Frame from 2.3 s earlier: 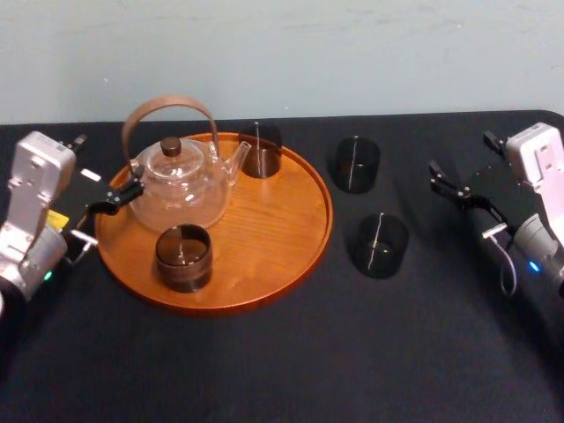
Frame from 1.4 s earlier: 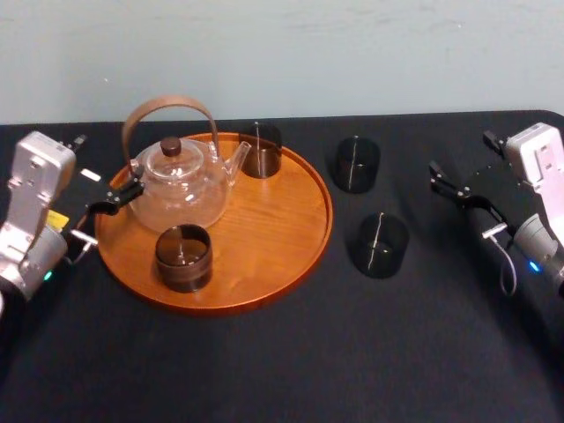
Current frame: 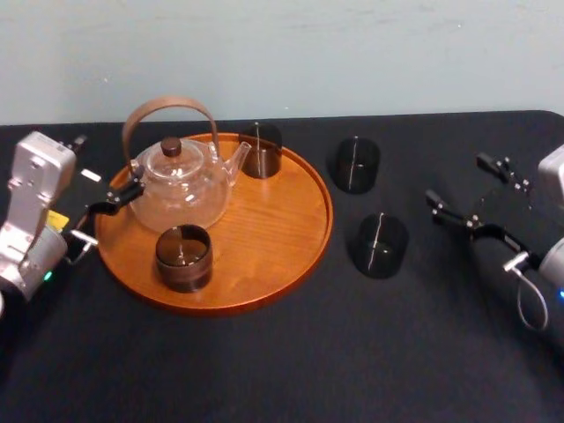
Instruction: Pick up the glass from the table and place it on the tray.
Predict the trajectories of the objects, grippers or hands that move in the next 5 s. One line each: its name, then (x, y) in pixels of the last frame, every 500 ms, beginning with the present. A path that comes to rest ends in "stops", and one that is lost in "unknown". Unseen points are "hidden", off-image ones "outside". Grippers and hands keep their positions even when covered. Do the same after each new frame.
smoky glass cup: (382, 246) (382, 246) (382, 246) (382, 246) (382, 246) (381, 246) (377, 241) (369, 230) (343, 211) (304, 203) (279, 209)
robot's right gripper: (463, 185) (429, 233) (412, 247) (406, 253) (403, 247) (383, 240) (380, 240) (374, 235) (347, 202) (298, 199) (281, 199)

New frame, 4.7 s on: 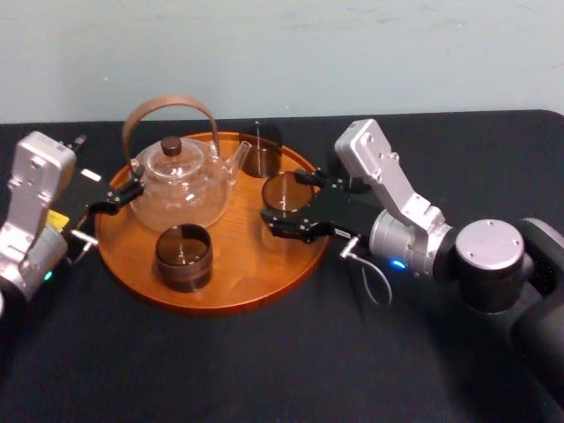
smoky glass cup: (288, 204) (273, 213) (263, 222) (258, 231) (253, 240) (253, 243) stops
robot's right gripper: (288, 199) (274, 204) (261, 218) (255, 227) (253, 236) (255, 239) (257, 240) (283, 244) (319, 254) (378, 240) (418, 206)

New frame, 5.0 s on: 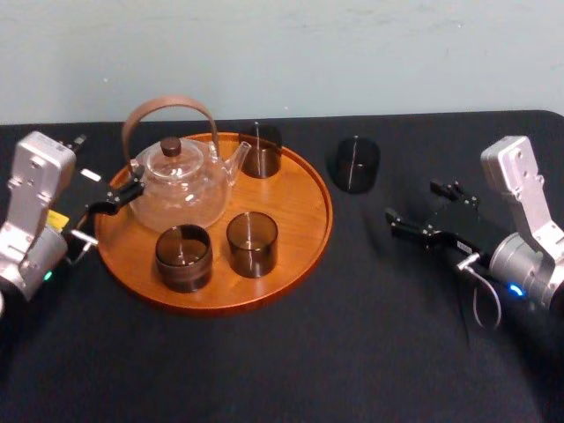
robot's right gripper: (418, 206) (407, 181) (390, 172) (382, 163) (367, 156) (356, 156) (355, 155) (356, 156) (359, 157) (356, 150) (354, 146)

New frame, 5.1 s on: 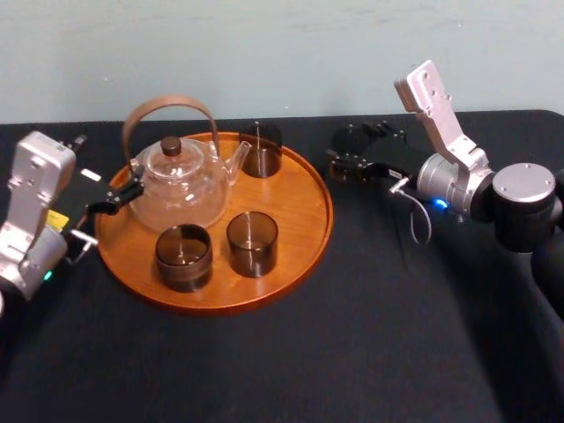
smoky glass cup: (352, 154) (347, 154) (339, 156) (329, 160) (316, 167) (309, 171) (303, 177) (302, 178) (300, 180) (299, 182) (296, 182)
robot's right gripper: (353, 146) (350, 146) (340, 148) (331, 151) (317, 159) (311, 162) (305, 168) (302, 171) (302, 172) (300, 173) (298, 174)

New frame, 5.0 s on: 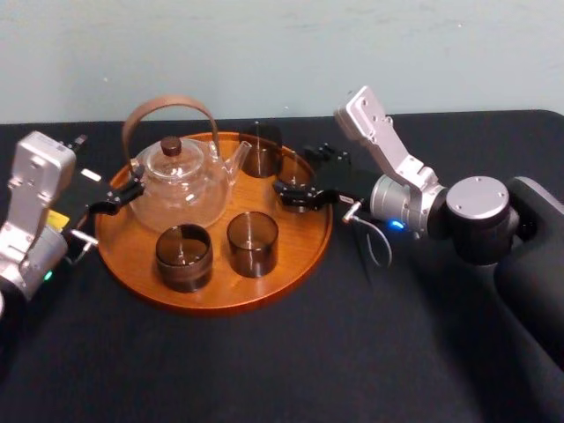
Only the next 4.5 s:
robot's right gripper: (298, 174) (292, 176) (292, 181) (292, 183) (294, 184) (311, 189) (332, 185) (392, 167) (438, 154) (435, 155)

